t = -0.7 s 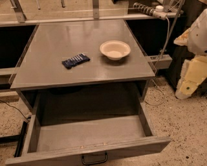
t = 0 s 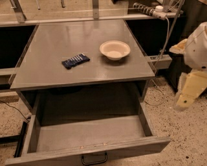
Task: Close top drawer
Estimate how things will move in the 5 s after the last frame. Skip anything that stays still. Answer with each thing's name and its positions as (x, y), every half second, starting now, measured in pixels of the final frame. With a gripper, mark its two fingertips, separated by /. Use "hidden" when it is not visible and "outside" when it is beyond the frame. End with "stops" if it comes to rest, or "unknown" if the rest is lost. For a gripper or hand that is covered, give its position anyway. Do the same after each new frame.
gray drawer with black handle: (90, 126) (90, 126) (90, 126) (90, 126) (90, 126) (90, 126) (90, 126) (90, 126) (90, 126) (90, 126) (89, 119)
robot gripper with yellow fingers: (169, 50)/(177, 110) (163, 78)/(169, 120) (157, 105)/(160, 130) (150, 127)/(152, 139) (144, 138)/(146, 147) (138, 149)/(139, 154) (132, 154)/(134, 159) (128, 155)/(129, 160) (126, 153)/(126, 158) (126, 152)/(128, 162) (125, 135)/(131, 165)

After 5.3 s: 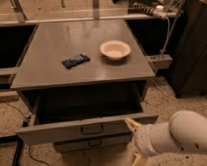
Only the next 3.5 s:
gray drawer with black handle: (88, 112) (88, 110) (88, 109) (88, 107) (87, 104) (87, 104) (87, 103) (87, 101)
robot gripper with yellow fingers: (125, 119)/(133, 165) (125, 116)/(130, 147) (125, 113)/(127, 128) (126, 111)/(126, 114) (127, 108)/(127, 112) (127, 108)/(127, 112) (129, 99)/(129, 122) (131, 90)/(130, 132)

